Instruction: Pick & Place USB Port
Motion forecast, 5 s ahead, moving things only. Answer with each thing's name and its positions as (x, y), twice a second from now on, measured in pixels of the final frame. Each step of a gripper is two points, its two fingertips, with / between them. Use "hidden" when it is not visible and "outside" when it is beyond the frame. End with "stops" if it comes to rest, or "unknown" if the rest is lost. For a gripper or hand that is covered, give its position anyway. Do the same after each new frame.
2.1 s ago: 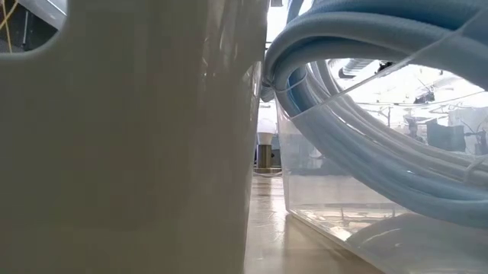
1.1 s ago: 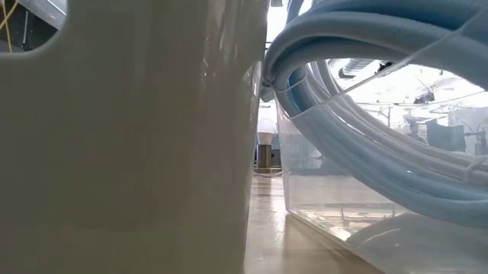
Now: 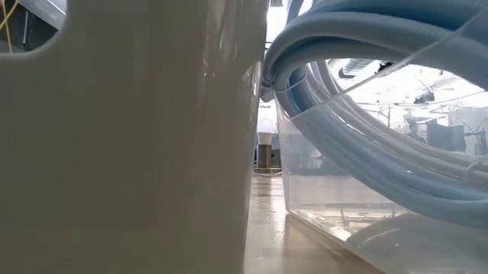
robot gripper: outside outside outside outside outside outside (12, 31)/(75, 37) (24, 24)/(66, 33) (33, 21)/(59, 30) (26, 30)/(55, 33) outside

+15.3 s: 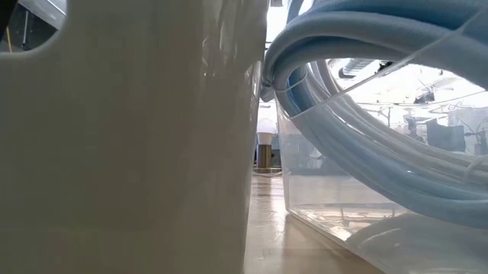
coiled beige cable: hidden hidden hidden hidden hidden hidden hidden (423, 36) (443, 57) (443, 76) (431, 93)

